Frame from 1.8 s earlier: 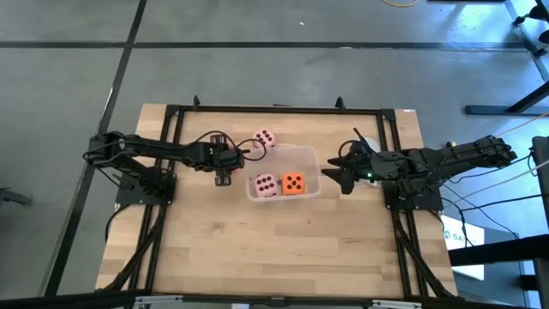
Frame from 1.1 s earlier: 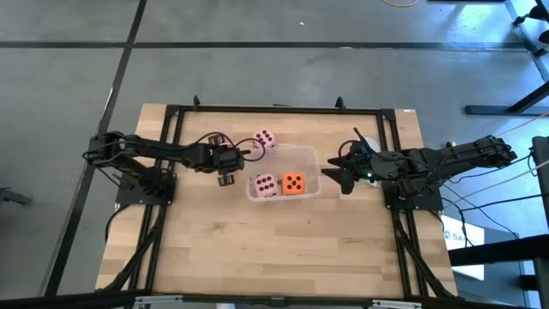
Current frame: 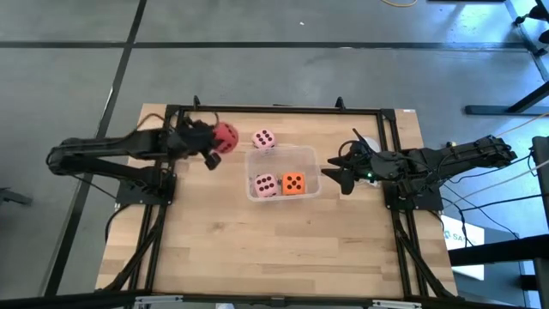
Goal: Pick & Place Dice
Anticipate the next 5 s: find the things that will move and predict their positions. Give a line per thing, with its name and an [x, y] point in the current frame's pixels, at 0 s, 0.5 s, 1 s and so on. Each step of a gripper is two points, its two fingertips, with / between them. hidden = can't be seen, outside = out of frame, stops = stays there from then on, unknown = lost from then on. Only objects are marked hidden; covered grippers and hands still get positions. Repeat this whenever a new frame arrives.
red die: [223, 137] [250, 139] [270, 164] [269, 170] [268, 171] [267, 171] [266, 171] [268, 170] stops
robot's left gripper: [218, 137]/[220, 138] [239, 137]/[239, 137] [262, 163]/[262, 164] [264, 171]/[264, 171] [263, 172]/[263, 172] [261, 172]/[261, 172] [261, 171]/[262, 177] [264, 168]/[266, 181] [268, 156]/[271, 171] [272, 145]/[276, 161] [261, 150]/[265, 165]
robot's right gripper: [322, 171]/[328, 161] [322, 171]/[328, 161] [322, 171]/[328, 161] [322, 171]/[328, 161] [322, 171]/[328, 161] [322, 170]/[328, 161] [322, 170]/[328, 161] [322, 168]/[329, 159] [328, 161]/[334, 158] [328, 168]/[328, 168] [324, 173]/[324, 173]

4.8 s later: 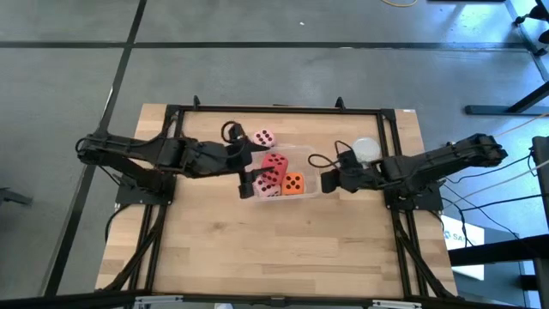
red die: [274, 168] [264, 169] [255, 170] [259, 171] [259, 171] [258, 171] [252, 178] stops
pink die: [268, 187] [259, 188] [250, 188] [249, 188] [248, 188] [248, 188] [240, 194] stops
orange die: [293, 184] [284, 186] [274, 188] [274, 189] [274, 189] [273, 190] [265, 199] stops
clear plastic container: [282, 173] [272, 174] [262, 175] [262, 176] [262, 176] [262, 176] [252, 186] stops
robot's left gripper: [270, 150]/[273, 166] [259, 152]/[262, 167] [256, 153]/[260, 168] [255, 155]/[258, 169] [245, 151]/[249, 165] [239, 147]/[244, 161] [239, 147]/[244, 161] [239, 147]/[244, 161] [236, 146]/[241, 160] stops
robot's right gripper: [323, 175]/[323, 175] [320, 173]/[320, 173] [297, 175]/[297, 175] [286, 168]/[286, 168] [306, 140]/[306, 140] [299, 151]/[299, 151] [288, 168]/[288, 168] [278, 170]/[278, 170] [279, 130]/[280, 129] [268, 132]/[275, 131] [267, 129]/[278, 129]

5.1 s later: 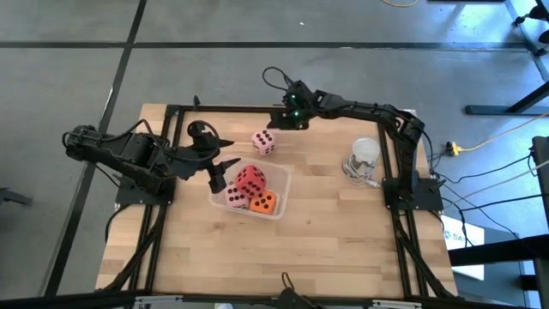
pink die: [263, 142] [260, 144] [257, 146] [255, 148] [256, 148] [257, 146] [260, 142] [262, 147] [262, 166] [262, 185] [263, 195]
robot's left gripper: [234, 144]/[240, 158] [235, 144]/[240, 158] [236, 144]/[242, 158] [237, 146]/[242, 160] [235, 150]/[240, 164] [232, 152]/[236, 166] [226, 148]/[231, 162] [222, 144]/[227, 158] stops
robot's right gripper: [267, 128]/[279, 129] [266, 130]/[277, 134] [260, 138]/[270, 142] [259, 145]/[266, 147] [261, 146]/[263, 146] [264, 144]/[266, 144] [269, 127]/[269, 127] [276, 144]/[276, 144] [281, 174]/[281, 174] [279, 187]/[279, 187] [281, 187]/[281, 187]

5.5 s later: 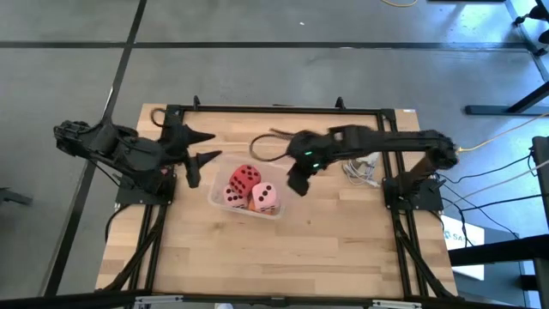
robot's left gripper: [217, 138]/[222, 151] [220, 140]/[224, 155] [208, 144]/[209, 156] [211, 156]/[211, 166] [211, 155]/[213, 166] [213, 164]/[214, 174] [207, 151]/[210, 161] [209, 156]/[210, 165] [209, 159]/[211, 168] [216, 166]/[216, 176] [218, 169]/[218, 179]
robot's right gripper: [288, 175]/[288, 175] [334, 133]/[334, 133] [351, 136]/[351, 136] [341, 149]/[341, 149] [341, 151]/[341, 150] [336, 159]/[336, 157] [338, 162]/[338, 161] stops

